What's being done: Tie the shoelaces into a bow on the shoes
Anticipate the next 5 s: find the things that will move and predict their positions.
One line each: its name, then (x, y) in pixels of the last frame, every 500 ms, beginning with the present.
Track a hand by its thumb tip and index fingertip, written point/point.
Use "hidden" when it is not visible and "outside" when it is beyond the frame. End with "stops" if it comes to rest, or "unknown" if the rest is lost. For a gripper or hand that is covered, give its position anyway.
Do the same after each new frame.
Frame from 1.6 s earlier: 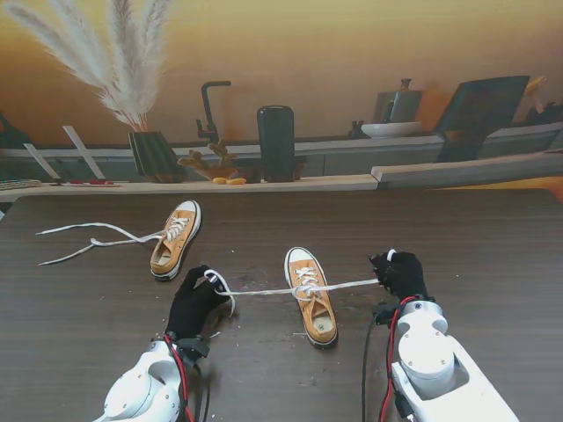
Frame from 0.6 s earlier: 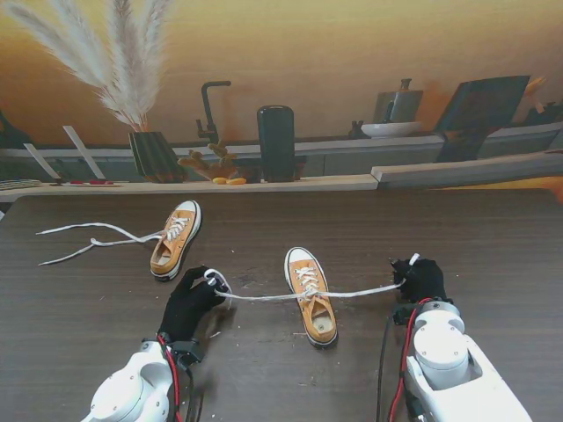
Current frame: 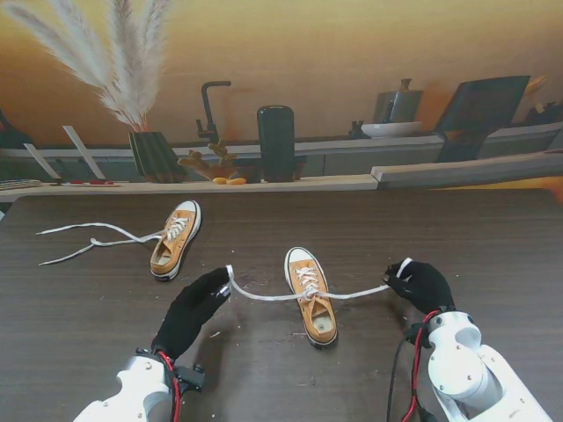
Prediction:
left robot hand: (226, 289)/(226, 272) (219, 298)/(219, 284) (213, 307)/(213, 296) (218, 318)/(220, 303) (229, 328)/(231, 306) (229, 329)/(231, 308) (229, 330)/(231, 309) (229, 330)/(232, 309) (229, 331)/(232, 309) (244, 328)/(244, 304) (264, 325)/(258, 296)
right robot hand: (386, 279)/(391, 268) (391, 287)/(398, 277) (397, 294)/(406, 285) (375, 302)/(379, 285) (343, 310)/(337, 282) (334, 306)/(328, 290) (336, 300)/(335, 290) (339, 293)/(340, 285) (335, 286)/(339, 280) stops

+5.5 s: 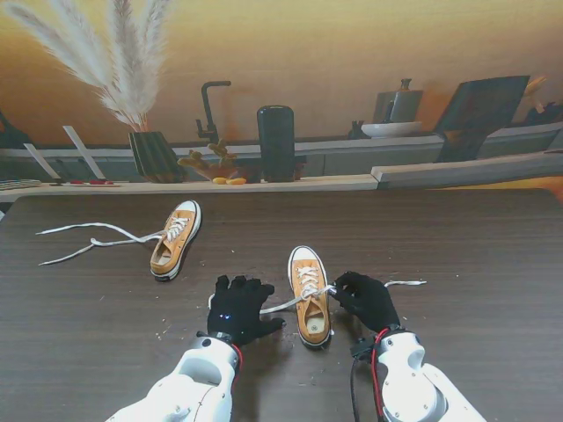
left robot hand: (282, 323)/(272, 289) (286, 316)/(277, 287) (289, 311)/(281, 286) (289, 309)/(284, 286) (289, 308)/(287, 286) (290, 303)/(289, 285) (291, 297)/(288, 283) (292, 295)/(288, 284) (291, 290)/(285, 279) (285, 290)/(280, 279) (278, 290)/(276, 279)
right robot hand: (332, 291)/(336, 284) (333, 291)/(337, 284) (334, 292)/(338, 285) (334, 293)/(337, 286) (334, 294)/(336, 287) (333, 295)/(336, 288) (331, 295)/(335, 288) (331, 296)/(335, 289) (330, 296)/(335, 289) (341, 292)/(346, 285) (353, 288)/(358, 281)

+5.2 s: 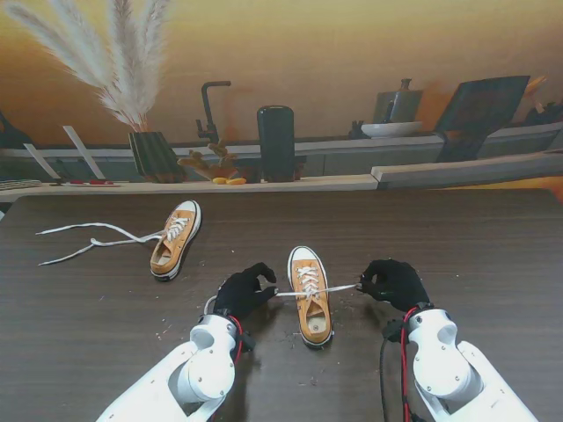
left robot hand: (275, 290)/(274, 280) (272, 285)/(271, 274) (273, 283)/(272, 270) (273, 281)/(273, 267) (277, 283)/(279, 267) (290, 290)/(295, 267) (302, 295)/(307, 275) (313, 300)/(318, 285) (320, 304)/(324, 291) (319, 306)/(324, 293) (319, 309)/(325, 294)
right robot hand: (358, 287)/(362, 280) (355, 283)/(355, 277) (352, 304)/(354, 294) (352, 297)/(352, 287) (352, 286)/(345, 268) (346, 286)/(333, 256) (340, 286)/(327, 257) (334, 285)/(320, 258) (326, 280)/(314, 254) (316, 270)/(309, 244) (309, 270)/(306, 242)

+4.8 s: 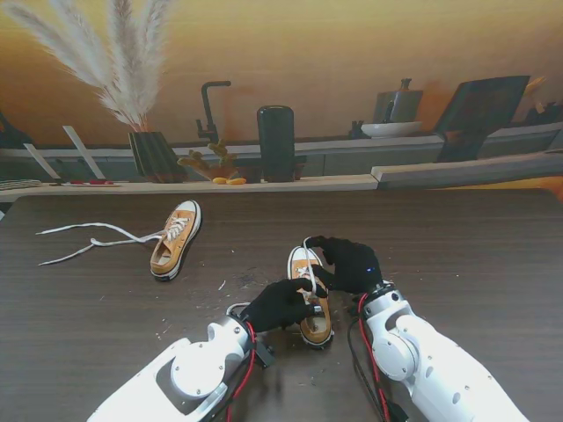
left robot hand: (319, 309)/(325, 294) (319, 309)/(325, 295) (318, 309)/(322, 295) (310, 296)/(312, 280) (294, 281)/(290, 262) (274, 268)/(263, 252) (253, 293)/(248, 276) (253, 324)/(256, 312) (282, 332)/(284, 323) (297, 319)/(309, 318) (301, 307)/(314, 301)
right robot hand: (313, 268)/(307, 242) (304, 270)/(304, 243) (300, 264)/(304, 242) (309, 261)/(305, 242) (317, 264)/(312, 246) (323, 270)/(320, 250) (329, 273)/(326, 253) (331, 273)/(328, 252) (330, 271)/(327, 249) (328, 270)/(324, 249) (327, 271)/(323, 253)

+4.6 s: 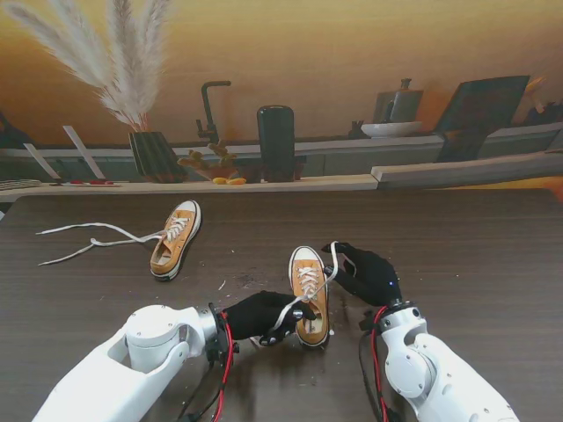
left robot hand: (299, 315)/(314, 316) (302, 304)/(314, 296) (306, 294)/(314, 275) (310, 293)/(313, 267) (314, 292)/(315, 263) (312, 290)/(316, 262) (309, 293)/(314, 262) (308, 292)/(313, 262) (308, 291)/(305, 266) (308, 289)/(298, 269) (308, 291)/(298, 271)
right robot hand: (327, 270)/(324, 249) (327, 271)/(323, 255) (327, 272)/(322, 261) (322, 278)/(320, 264) (316, 285)/(316, 265) (307, 291)/(312, 268) (299, 294)/(308, 270) (302, 293)/(310, 269) (311, 290)/(313, 270) (316, 289)/(314, 272) (311, 293)/(313, 276)

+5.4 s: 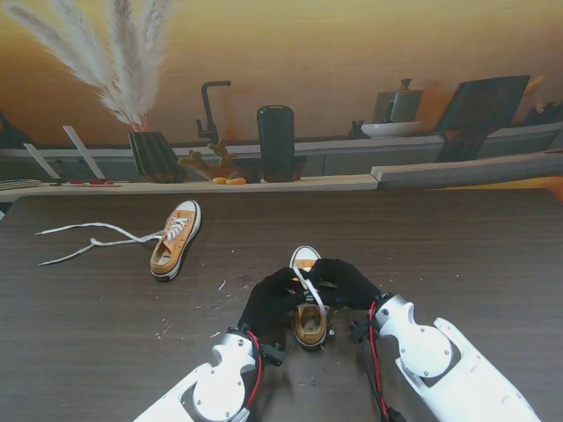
robot's left hand: (307, 291) (306, 289) (304, 292) (302, 288) (304, 291) (303, 290) (299, 293) (296, 290) (303, 292) (300, 289) (296, 289)

